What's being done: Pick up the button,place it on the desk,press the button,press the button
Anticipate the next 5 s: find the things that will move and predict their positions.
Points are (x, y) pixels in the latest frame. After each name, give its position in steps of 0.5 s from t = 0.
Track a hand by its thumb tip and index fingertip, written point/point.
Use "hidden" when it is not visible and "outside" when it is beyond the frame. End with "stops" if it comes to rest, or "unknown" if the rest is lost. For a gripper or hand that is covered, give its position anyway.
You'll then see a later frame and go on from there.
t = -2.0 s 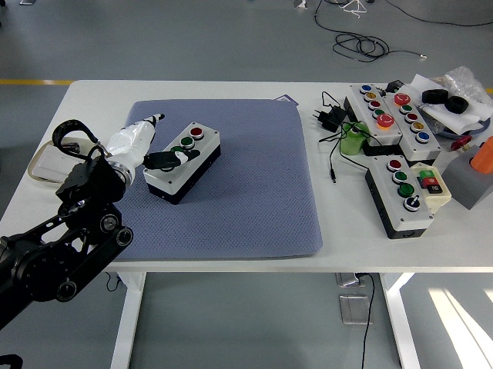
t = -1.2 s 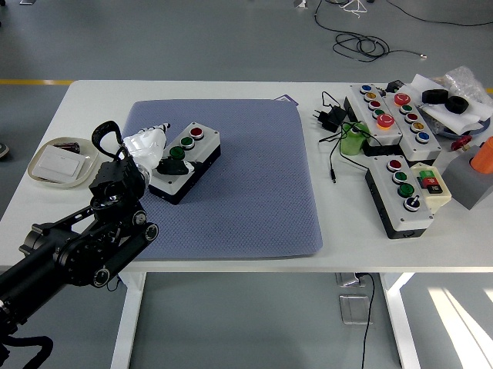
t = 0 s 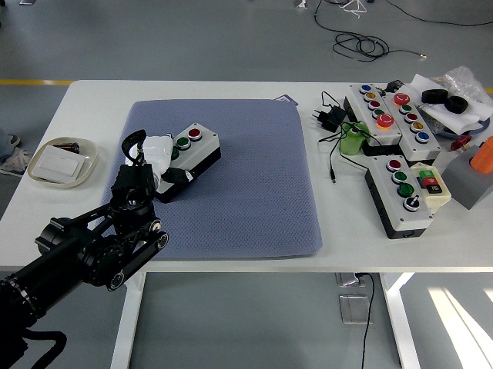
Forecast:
grey four-button control box: (179, 163) (202, 139) (223, 161) (227, 178) (221, 185) (216, 187) stops
white and black robot hand: (195, 175)/(173, 138) (210, 155)/(190, 112) (224, 179)/(222, 133) (227, 197)/(235, 151) (222, 204)/(230, 159) (218, 204)/(224, 160) (217, 199)/(225, 154) (220, 189)/(233, 141) (243, 166)/(253, 113) (246, 178)/(245, 143) (235, 192)/(231, 160)

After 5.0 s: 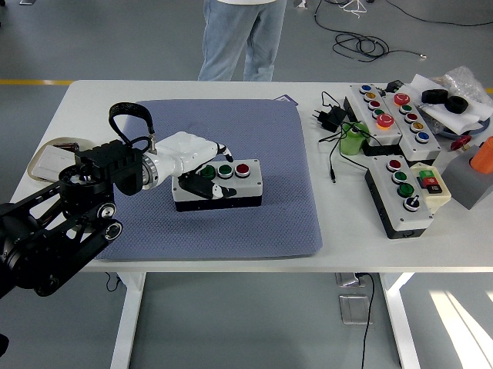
white and black robot hand: (235, 192)/(231, 160) (230, 204)/(225, 169) (239, 198)/(234, 165) (254, 195)/(250, 161) (252, 200)/(247, 167) (251, 206)/(247, 171) (248, 202)/(245, 167) (252, 180)/(248, 147) (245, 128)/(233, 89) (165, 45)/(150, 30) (109, 53)/(120, 65)

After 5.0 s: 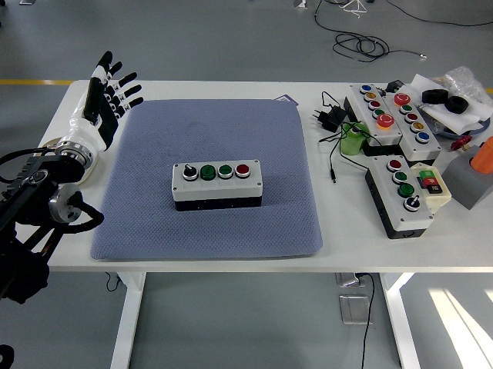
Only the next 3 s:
white and black robot hand: (109, 53)/(120, 65) (99, 58)/(119, 69) (77, 63)/(98, 73) (66, 67)/(85, 77) (62, 66)/(82, 77) (65, 68)/(85, 77) (70, 68)/(90, 77)

